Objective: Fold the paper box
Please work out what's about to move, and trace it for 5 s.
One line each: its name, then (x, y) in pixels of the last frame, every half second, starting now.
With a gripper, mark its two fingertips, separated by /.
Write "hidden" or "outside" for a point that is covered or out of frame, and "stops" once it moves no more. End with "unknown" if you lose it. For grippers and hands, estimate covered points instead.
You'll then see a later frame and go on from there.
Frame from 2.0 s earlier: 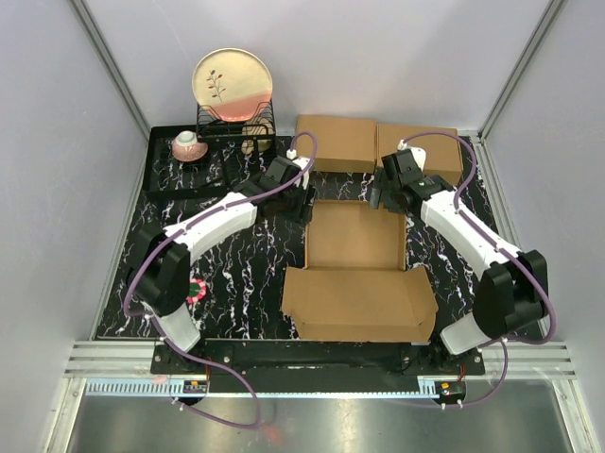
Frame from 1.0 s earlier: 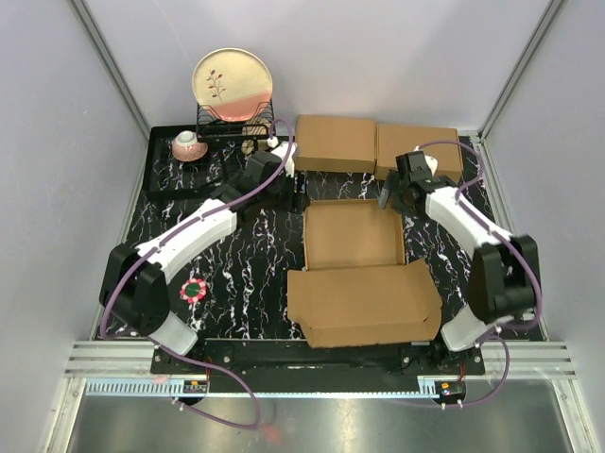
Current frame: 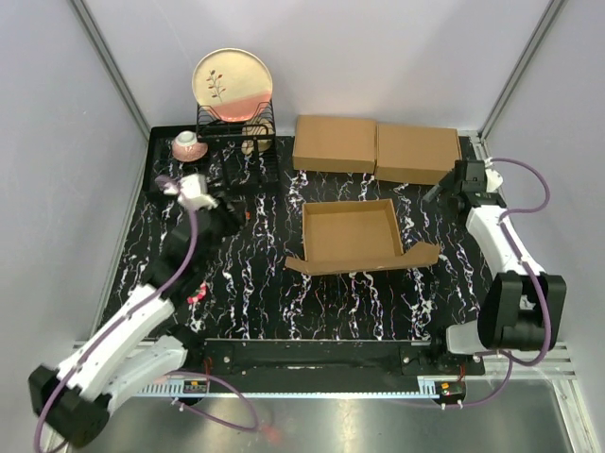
brown cardboard box with hinged lid: (354, 240) (354, 240) (344, 238) (333, 236) (323, 234) (322, 234) (323, 234) (318, 227) (309, 216) (345, 213) (371, 218)
robot's left gripper: (230, 205)/(244, 201) (266, 254)/(267, 254) (304, 285)/(307, 285) (280, 245)/(284, 244) (243, 228)/(248, 226) (226, 221)/(234, 218) (231, 226)/(239, 224) (228, 225)/(237, 222) (207, 198)/(216, 195) (200, 197)/(210, 194) (205, 208)/(214, 203)
robot's right gripper: (431, 201)/(453, 221) (415, 226)/(428, 239) (393, 239)/(406, 251) (373, 255)/(388, 266) (384, 231)/(404, 242) (354, 179)/(375, 174) (349, 208)/(365, 201) (364, 213)/(364, 213) (382, 229)/(382, 229) (398, 230)/(398, 230) (385, 260)/(385, 260)

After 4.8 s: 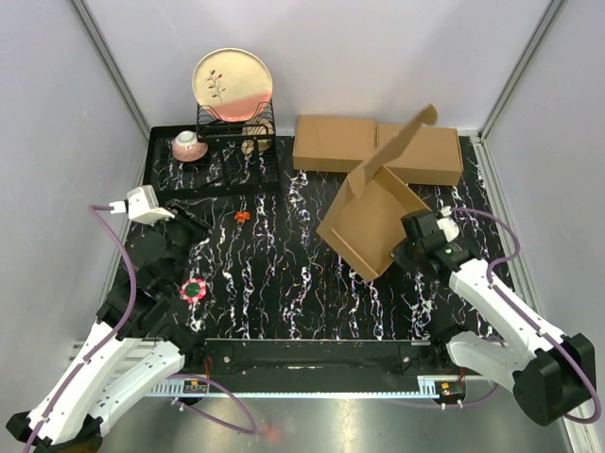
brown cardboard box with hinged lid: (374, 210) (365, 236) (365, 236) (364, 235) (354, 222) (351, 208) (361, 212) (372, 216) (367, 218) (348, 220) (343, 216)
robot's left gripper: (200, 202)/(210, 198) (222, 227)/(230, 222) (258, 254)/(266, 252) (279, 271)/(287, 270) (282, 270)/(297, 269) (315, 254)/(336, 252) (312, 262)/(332, 258) (318, 259)/(323, 259) (301, 259)/(305, 260) (278, 269)/(286, 269) (275, 256)/(288, 255)
robot's right gripper: (393, 256)/(393, 256) (374, 273)/(374, 273) (363, 267)/(371, 274) (361, 236)/(370, 242) (353, 202)/(370, 204) (359, 232)/(377, 233) (359, 230)/(378, 231) (365, 223)/(384, 224) (378, 240)/(405, 240) (380, 250)/(408, 251) (373, 257)/(393, 257)

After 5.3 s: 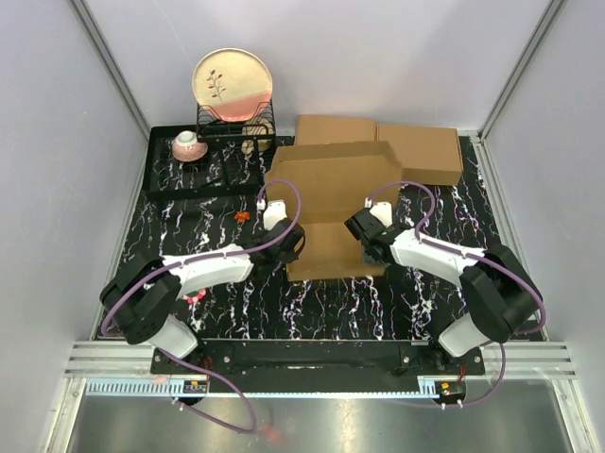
robot's left gripper: (286, 249)/(287, 249) (286, 249)/(289, 249) (286, 248)/(289, 248) (285, 247)/(288, 247) (278, 241)/(294, 243) (247, 231)/(271, 230) (226, 239)/(240, 229) (242, 224)/(253, 212) (237, 221)/(244, 209) (238, 216)/(241, 210) (240, 214)/(240, 214)
robot's right gripper: (374, 258)/(386, 257) (374, 253)/(384, 252) (374, 249)/(390, 249) (379, 245)/(380, 245) (371, 244)/(392, 245) (378, 228)/(402, 230) stops

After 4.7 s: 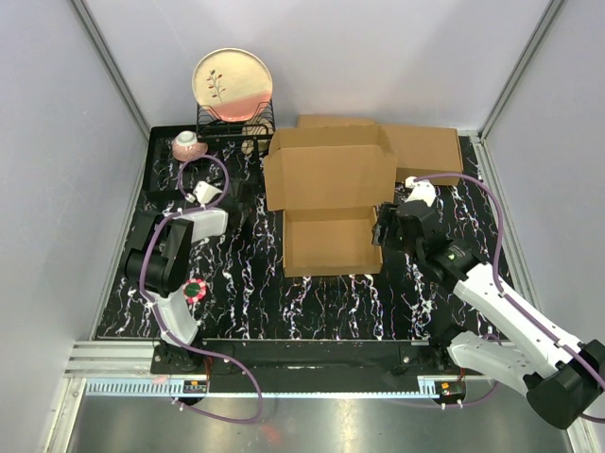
small orange toy: hidden (241, 224) (249, 230) (299, 226) (348, 243) (352, 243) (351, 243) stops
robot's left gripper: (240, 212)/(241, 212) (238, 226)/(238, 226) (228, 224)/(228, 224) (303, 215)/(303, 215) (308, 216)/(322, 211) (271, 241)/(286, 238) (253, 247)/(268, 243) (248, 252)/(263, 247) (235, 216)/(254, 207) (214, 207)/(232, 196) (217, 210)/(235, 200)
robot's right gripper: (375, 228)/(399, 229) (375, 230)/(399, 232) (374, 231)/(398, 232) (380, 223)/(404, 225) (385, 225)/(409, 228) (373, 236)/(397, 238) (374, 246)/(380, 246) (370, 254)/(373, 253) (371, 228)/(401, 231) (389, 183)/(419, 190) (388, 169)/(412, 173)

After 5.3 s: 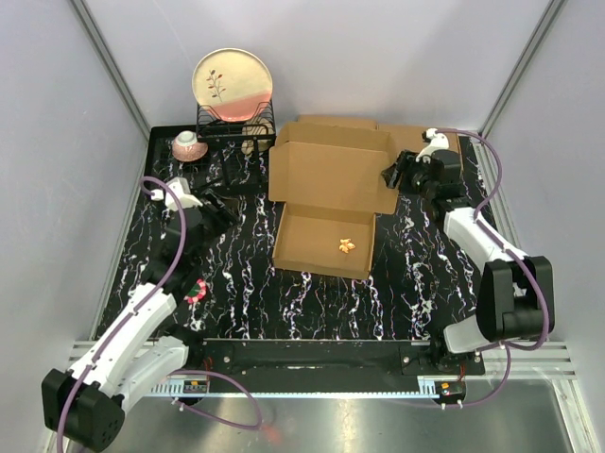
brown cardboard box with hinged lid: (330, 198) (327, 199) (325, 201) (320, 205) (320, 211) (318, 221) (317, 225) stops
small orange toy: (347, 245) (345, 245) (339, 249) (329, 255) (329, 262) (329, 271) (330, 275) stops
robot's left gripper: (217, 210)/(235, 200) (215, 207)/(234, 196) (232, 182)/(250, 176) (251, 167)/(268, 167) (255, 161)/(271, 163) (266, 164)/(275, 165) (271, 165)/(277, 167) (271, 169)/(271, 169) (266, 172)/(271, 174) (271, 175)/(271, 175) (271, 176)/(271, 176)
robot's right gripper: (384, 172)/(400, 174) (386, 177)/(390, 178) (384, 185)/(384, 185) (380, 190)/(380, 190) (382, 197)/(382, 197) (381, 205)/(381, 205) (379, 207)/(379, 207) (379, 207)/(379, 207) (379, 207)/(379, 207) (375, 206)/(384, 205) (379, 189)/(391, 188)

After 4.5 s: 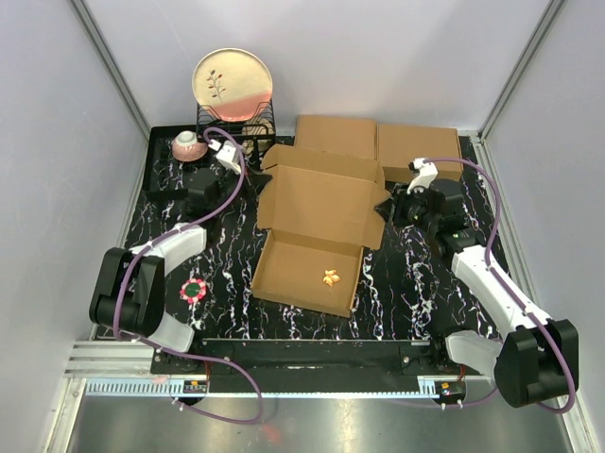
brown cardboard box with hinged lid: (317, 227) (318, 227) (319, 227) (320, 227) (324, 231) (327, 233) (331, 233) (332, 237) (335, 244) (340, 246) (335, 247)
small orange toy: (331, 277) (332, 277) (333, 277) (336, 276) (342, 276) (347, 274) (352, 267) (353, 261) stops
robot's left gripper: (271, 175)/(271, 175) (271, 176)/(271, 176) (271, 176)/(271, 176) (271, 177)/(271, 177) (274, 186)/(274, 186) (270, 192)/(270, 192) (274, 195)/(274, 195) (278, 200)/(278, 200) (281, 211)/(281, 211) stops
robot's right gripper: (376, 207)/(382, 206) (379, 189)/(391, 188) (381, 193)/(397, 192) (382, 195)/(384, 195) (386, 198)/(386, 198) (384, 197)/(384, 197) (384, 197)/(384, 197) (385, 203)/(385, 203) (386, 213)/(386, 213) (389, 217)/(389, 217) (389, 219)/(389, 219)

